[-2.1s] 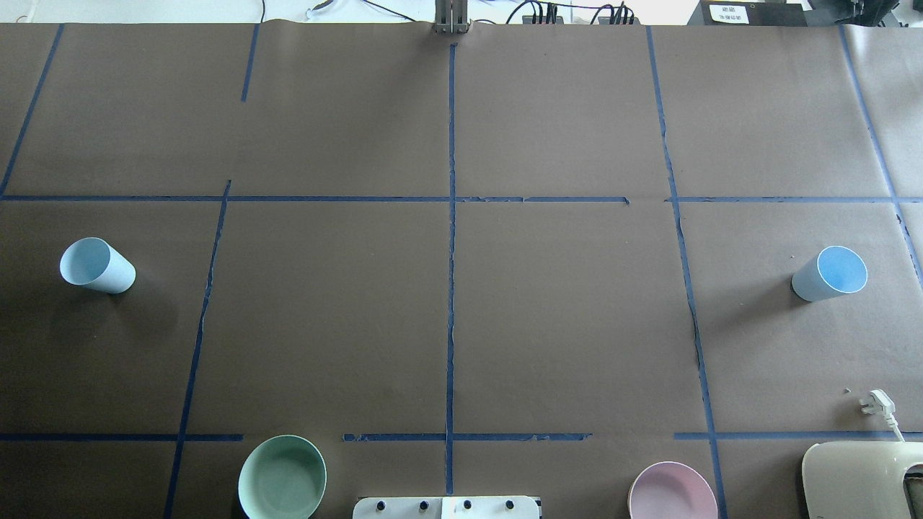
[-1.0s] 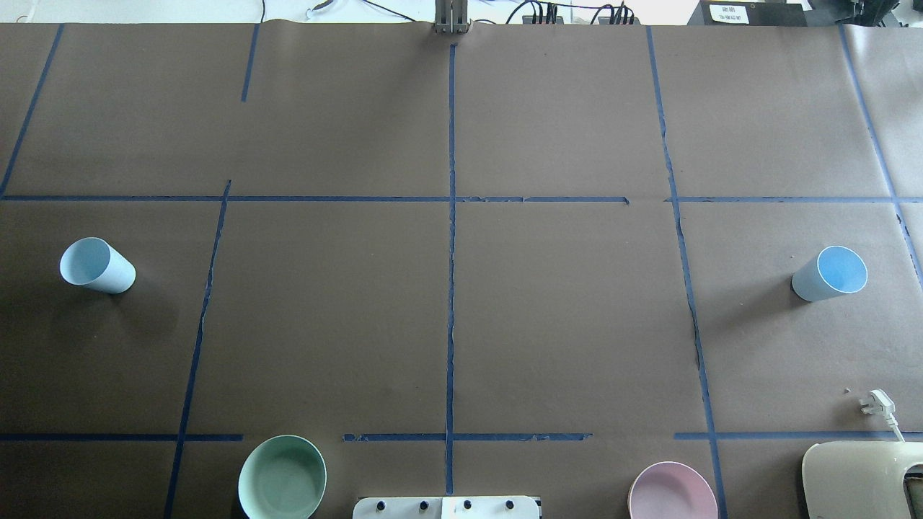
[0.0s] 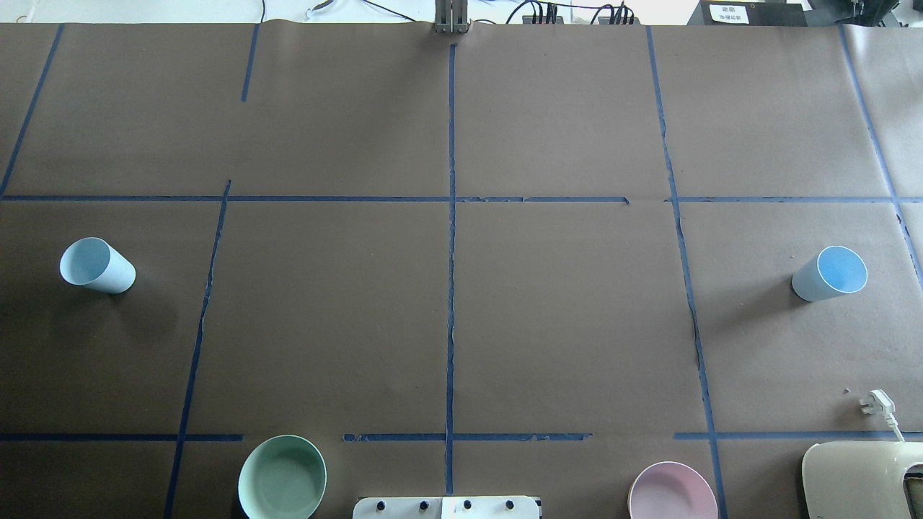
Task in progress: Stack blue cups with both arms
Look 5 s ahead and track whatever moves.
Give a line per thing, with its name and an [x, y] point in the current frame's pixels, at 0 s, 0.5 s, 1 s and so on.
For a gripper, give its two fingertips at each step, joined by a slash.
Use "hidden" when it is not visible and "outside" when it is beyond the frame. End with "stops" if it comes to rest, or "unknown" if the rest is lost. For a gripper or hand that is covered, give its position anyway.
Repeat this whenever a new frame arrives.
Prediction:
pale blue cup: [98, 267] [98, 267] [98, 267] [99, 266] [102, 266] [105, 265] [165, 240] [351, 227] [410, 251] [450, 270] [448, 270]
robot's left gripper: outside outside outside/[45, 246] [30, 269]/[85, 262] [56, 277]/[108, 272] [80, 278]/[102, 276] [145, 241]/[147, 241] [330, 238]/[332, 238] [419, 268]/[421, 268] [427, 283]/[430, 282] [411, 276]/[441, 268]

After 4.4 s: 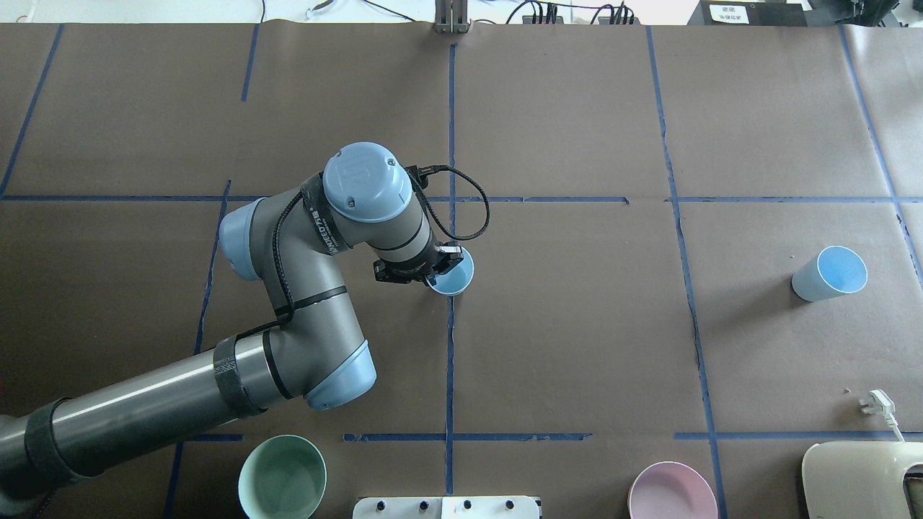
blue cup: [829, 274] [829, 274] [829, 274] [829, 274] [829, 274] [829, 274] [820, 267] [735, 228] [590, 189] [480, 219] [450, 244]
robot's left gripper: [428, 280]/[430, 279] [421, 283]/[437, 280] [363, 253]/[418, 237] [349, 244]/[405, 227] [346, 245]/[403, 227] [346, 245]/[402, 228] [345, 242]/[402, 225] [295, 226]/[353, 212] [219, 226]/[276, 217] [205, 227]/[262, 219] [204, 227]/[262, 219]
robot's right gripper: outside outside [910, 256]/outside [858, 256]/[908, 255] [842, 260]/[892, 261] [830, 274]/[879, 273] [835, 275]/[848, 275] [771, 232]/[773, 232] [603, 198]/[605, 199] [490, 233]/[492, 234] [472, 255]/[474, 256]

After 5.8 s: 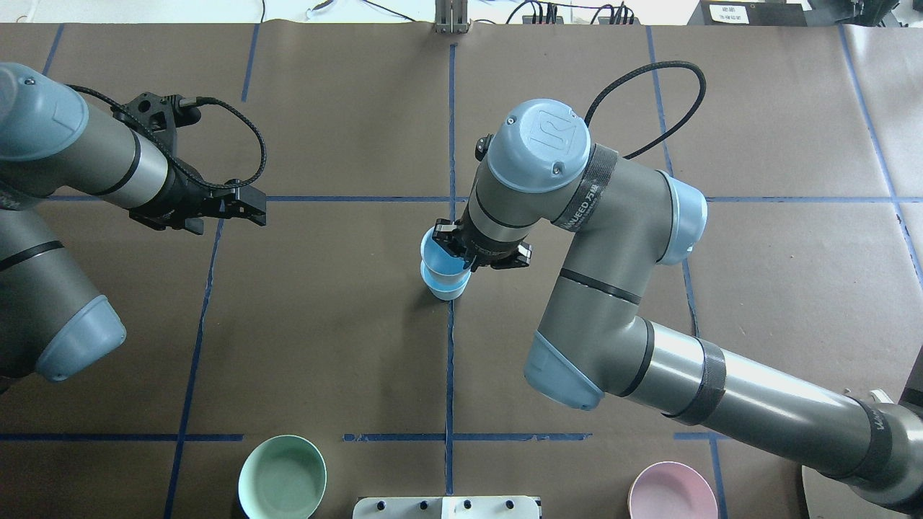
robot's left gripper: [204, 227]/[261, 219] [199, 230]/[256, 222] [94, 201]/[153, 207] outside outside outside outside outside outside outside outside
robot's right gripper: [468, 264]/[471, 264] [454, 253]/[496, 265] [588, 212]/[647, 226] [795, 190]/[855, 192] outside outside outside outside outside outside outside

